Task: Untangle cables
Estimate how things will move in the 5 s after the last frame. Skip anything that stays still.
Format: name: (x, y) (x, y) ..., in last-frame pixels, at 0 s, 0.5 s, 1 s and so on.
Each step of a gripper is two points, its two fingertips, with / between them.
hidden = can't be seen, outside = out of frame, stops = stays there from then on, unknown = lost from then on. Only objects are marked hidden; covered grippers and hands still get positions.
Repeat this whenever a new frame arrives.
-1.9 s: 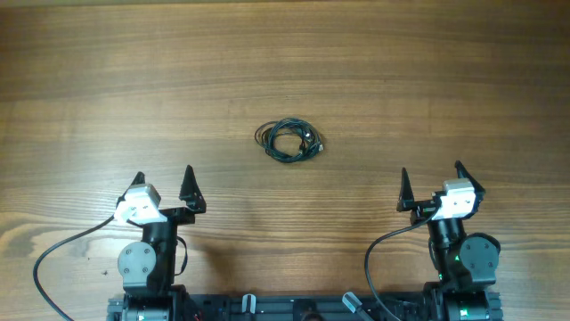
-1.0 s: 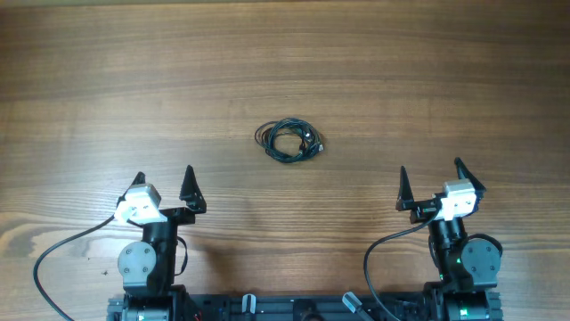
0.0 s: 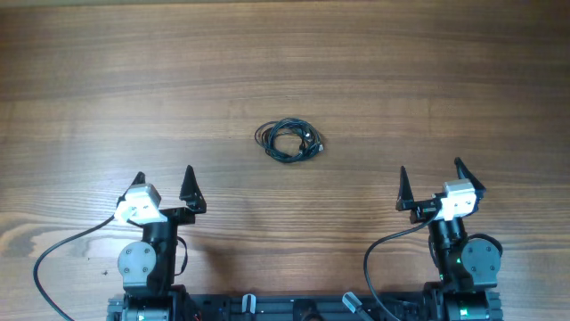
robot's left gripper: (143, 173)/(188, 167) (143, 173)/(188, 167) (143, 173)/(188, 167) (144, 173)/(189, 167) (144, 178)/(188, 170) (150, 175)/(191, 162) (153, 166)/(195, 149) (177, 125)/(219, 114) (222, 141)/(257, 122) (241, 148)/(269, 131) (255, 149)/(276, 136)
robot's right gripper: (403, 167)/(454, 159) (403, 167)/(454, 159) (403, 167)/(454, 159) (399, 169)/(448, 159) (395, 165)/(440, 159) (387, 147)/(429, 142) (383, 130)/(427, 119) (383, 131)/(424, 130) (379, 108)/(419, 106) (377, 108)/(414, 110) (378, 108)/(413, 110)

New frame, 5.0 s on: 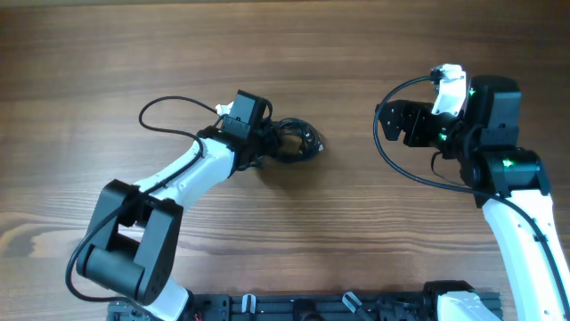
black cable bundle: (289, 140) (289, 140) (290, 143) (298, 145) (302, 146) (304, 145) (307, 143) (310, 138) stops
robot's left gripper: (255, 149)/(276, 136) (259, 149)/(269, 143) (264, 143)/(264, 143) (278, 135)/(278, 135) (286, 132)/(286, 132) (291, 129)/(291, 129) (296, 126)/(296, 126) (295, 117)/(295, 117) (271, 119)/(271, 119) (237, 128)/(250, 113) (270, 147)/(284, 136)
robot's right gripper: (378, 108)/(413, 110) (378, 108)/(413, 110) (376, 111)/(409, 113) (322, 138)/(346, 136) (317, 148)/(338, 148) (318, 144)/(327, 145) (319, 140)/(331, 141) (326, 140)/(326, 140) (348, 150)/(348, 150) (351, 144)/(351, 144) (344, 145)/(345, 145)

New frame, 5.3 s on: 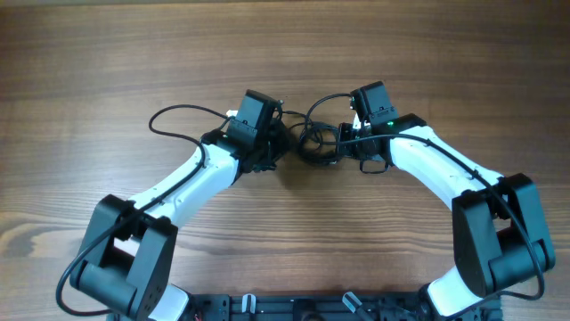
black cable bundle: (310, 138) (310, 138) (310, 139) (306, 128) (299, 126) (292, 136) (289, 132) (295, 136) (300, 141) stops
robot's left gripper: (278, 150)/(294, 137) (278, 141)/(290, 130) (289, 145)/(299, 138) (290, 128)/(290, 128) (262, 119)/(262, 119) (234, 133)/(234, 133) (187, 109)/(193, 102) (237, 136)/(257, 122) (267, 136)/(291, 127) (297, 136)/(332, 143) (323, 142)/(352, 157)
robot's right gripper: (344, 146)/(344, 146) (344, 146)/(344, 146) (344, 146)/(344, 146) (341, 146)/(341, 146) (336, 147)/(337, 147) (338, 142)/(338, 142) (340, 136)/(340, 136) (310, 132)/(317, 131) (350, 123)/(364, 127) (384, 137)/(401, 145) (391, 141)/(409, 150)

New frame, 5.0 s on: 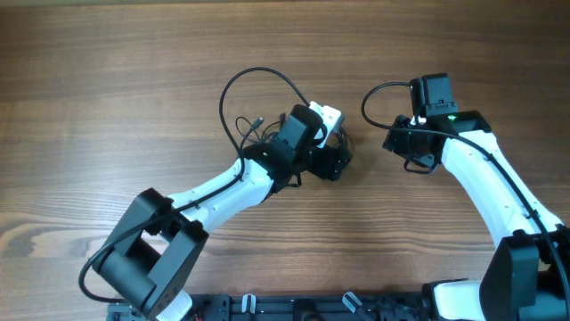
black cable bundle: (299, 141) (299, 141) (299, 141) (298, 139) (287, 120) (294, 121) (302, 122) (310, 123) (313, 124) stops
robot's left gripper: (323, 142)/(352, 157) (331, 143)/(359, 158) (338, 151)/(356, 161) (349, 146)/(349, 146) (315, 95)/(315, 95) (323, 80)/(323, 80) (328, 73)/(328, 73) (331, 73)/(331, 73) (321, 82)/(321, 82) (277, 109)/(291, 94) (300, 133)/(312, 129)
robot's right gripper: (391, 141)/(409, 150) (403, 141)/(421, 151) (406, 141)/(424, 151) (396, 133)/(413, 142) (364, 117)/(379, 122) (343, 108)/(356, 110) (342, 106)/(356, 108) (338, 97)/(354, 100) (343, 114)/(343, 114) (351, 126)/(351, 126) (343, 127)/(344, 127)

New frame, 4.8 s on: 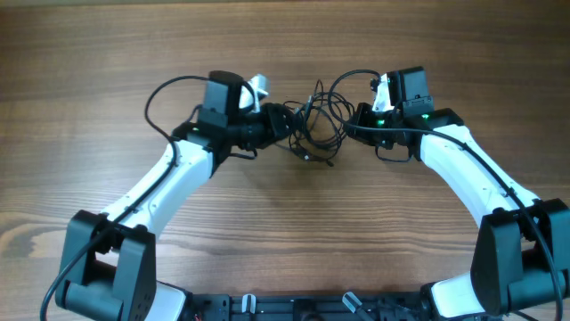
black cable bundle: (318, 125) (315, 124) (306, 123) (266, 113) (259, 112) (278, 120) (288, 129) (295, 137) (294, 141) (288, 141) (284, 144)
robot's left gripper: (291, 128)/(302, 122) (300, 129)/(311, 127) (296, 125)/(296, 125) (256, 119)/(256, 119) (236, 113)/(236, 113) (258, 121)/(258, 121) (268, 120)/(269, 120) (251, 135)/(251, 135) (199, 119)/(199, 119) (128, 90)/(128, 90) (179, 116)/(192, 95)
robot's right gripper: (346, 127)/(346, 127) (338, 128)/(339, 128) (337, 134)/(338, 134) (340, 138)/(344, 141) (328, 116)/(337, 119) (310, 112)/(318, 112) (308, 119)/(309, 119) (345, 131)/(346, 131) (347, 136)/(347, 136) (353, 134)/(354, 134) (304, 123)/(304, 123)

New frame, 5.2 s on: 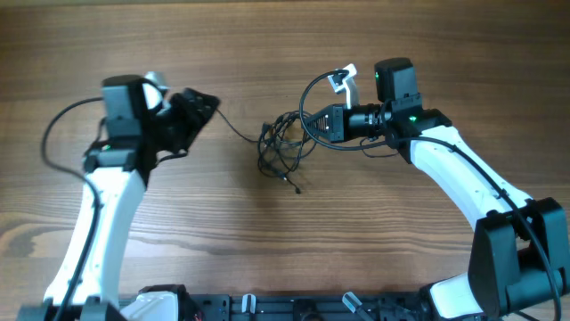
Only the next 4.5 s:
black cable bundle: (283, 145) (284, 147) (284, 147) (285, 145) (294, 142) (313, 141) (318, 143) (319, 146) stops
robot's left gripper: (208, 120)/(222, 102) (256, 140)/(274, 123) (281, 149)/(291, 141) (290, 156)/(292, 154) (268, 131)/(269, 131) (204, 104)/(204, 104) (234, 121)/(240, 117) (250, 128)/(267, 122) (282, 119)/(305, 118) (298, 135)/(321, 140)
robot's right gripper: (303, 124)/(304, 124) (306, 126)/(306, 126) (306, 126)/(307, 126) (308, 127)/(308, 127) (338, 147)/(339, 148) (367, 141)/(375, 145) (335, 133)/(348, 135) (344, 136)/(360, 141) (365, 127)/(386, 134) (388, 139)/(411, 149)

